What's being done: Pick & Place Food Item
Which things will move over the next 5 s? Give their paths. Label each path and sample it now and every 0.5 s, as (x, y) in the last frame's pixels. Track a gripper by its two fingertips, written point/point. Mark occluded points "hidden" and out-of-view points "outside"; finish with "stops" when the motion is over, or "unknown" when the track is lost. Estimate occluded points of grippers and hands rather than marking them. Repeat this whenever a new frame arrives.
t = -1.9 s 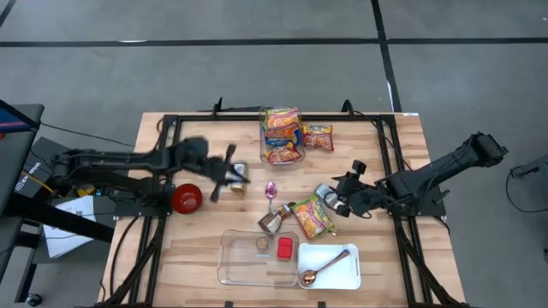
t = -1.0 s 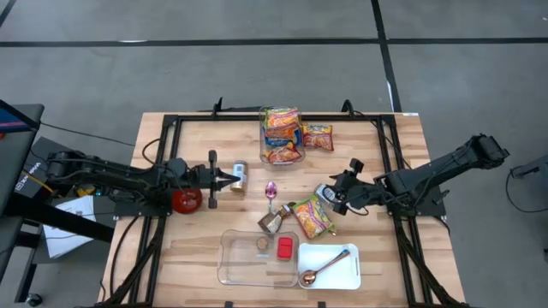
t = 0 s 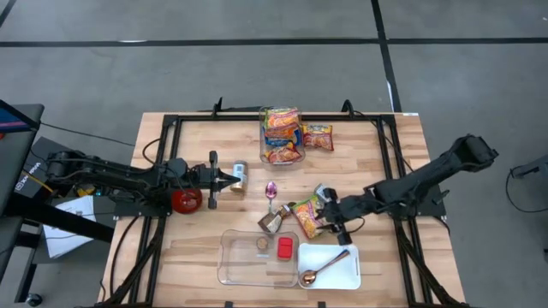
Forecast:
green and orange noodle packet: (313, 216) (313, 216) (312, 217) (312, 217) (312, 212) (304, 182) (288, 146) (282, 133) (285, 133) (288, 137) (284, 142)
robot's right gripper: (317, 228)/(315, 220) (310, 221)/(309, 214) (311, 222)/(310, 215) (311, 219)/(311, 218) (311, 215)/(311, 215) (303, 184)/(303, 184) (288, 143)/(288, 143) (283, 134)/(283, 134) (288, 130)/(288, 130) (292, 132)/(292, 132) (287, 136)/(287, 136)

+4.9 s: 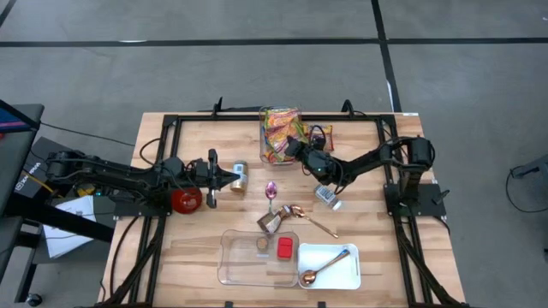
robot's left gripper: (240, 176)/(240, 176) (240, 176)/(240, 176) (241, 177)/(241, 177) (241, 178)/(241, 178) (263, 147)/(263, 147) (291, 137)/(291, 138) (293, 139)/(293, 147) (294, 143)/(293, 150) (294, 144)/(293, 151) (292, 151)/(292, 152) (290, 164)/(290, 164)
robot's right gripper: (288, 136)/(288, 136) (284, 136)/(285, 136) (277, 138)/(280, 137) (308, 148)/(311, 144) (329, 151)/(332, 147) (328, 154)/(330, 150) stops

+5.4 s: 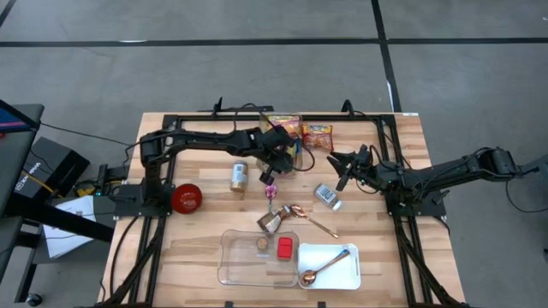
robot's left gripper: (292, 168)/(292, 168) (284, 174)/(284, 174) (290, 170)/(290, 170) (291, 172)/(291, 173) (285, 172)/(285, 173) (282, 170)/(281, 171) (282, 180)/(281, 182) (262, 186)/(261, 188) (245, 193)/(245, 195) stops
robot's right gripper: (327, 156)/(330, 153) (327, 157)/(329, 153) (327, 157)/(329, 153) (327, 157)/(329, 153) (327, 158)/(329, 154) (327, 157)/(329, 153) (326, 159)/(329, 155) (332, 154)/(336, 151) (329, 134)/(333, 130) (321, 126)/(322, 121) (316, 135)/(316, 130)

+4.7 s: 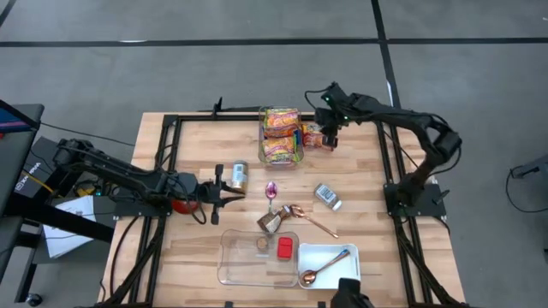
red and orange noodle packet: (318, 137) (318, 137) (318, 138) (319, 140) (320, 140) (318, 140) (305, 138) (291, 136) (281, 136) stops
robot's right gripper: (320, 131)/(321, 126) (314, 135)/(315, 131) (316, 137)/(316, 133) (317, 139)/(318, 135) (318, 137)/(318, 137) (320, 135)/(320, 135) (322, 130)/(322, 130) (308, 132)/(308, 132) (286, 130)/(286, 130) (281, 133)/(281, 133) (281, 133)/(281, 133)

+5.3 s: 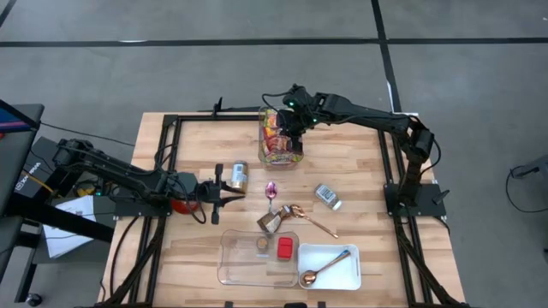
robot's left gripper: (246, 194)/(245, 196) (246, 194)/(245, 196) (246, 194)/(245, 196) (246, 194)/(245, 196) (246, 194)/(245, 196) (246, 194)/(245, 196) (246, 194)/(245, 196) (244, 193)/(244, 195) (240, 187)/(240, 189) (231, 182)/(231, 184) (231, 182)/(231, 184)
robot's right gripper: (281, 133)/(281, 133) (281, 136)/(281, 136) (281, 138)/(281, 138) (280, 137)/(280, 137) (280, 142)/(280, 142) (279, 142)/(280, 140) (279, 142)/(280, 132) (303, 148)/(303, 136) (330, 166)/(331, 154) (340, 167)/(340, 154) (340, 167)/(340, 154)

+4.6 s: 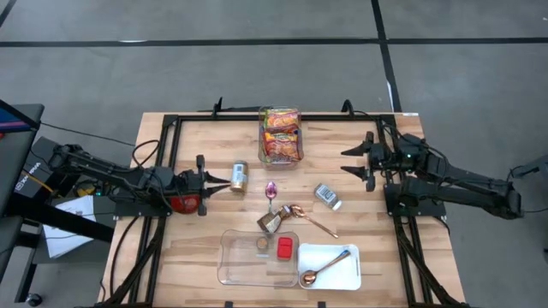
spice jar with tan contents: (239, 176) (239, 176) (239, 176) (239, 176) (239, 176) (239, 176) (238, 176) (237, 172) (236, 162) (235, 152) (237, 139)
robot's left gripper: (231, 182)/(231, 184) (230, 181)/(231, 183) (232, 177)/(233, 183) (215, 119)/(234, 133) (225, 130)/(241, 140) (234, 153)/(249, 162) (232, 161)/(249, 170) (232, 165)/(248, 173) (233, 164)/(244, 169) (234, 150)/(246, 154) (232, 119)/(240, 122)

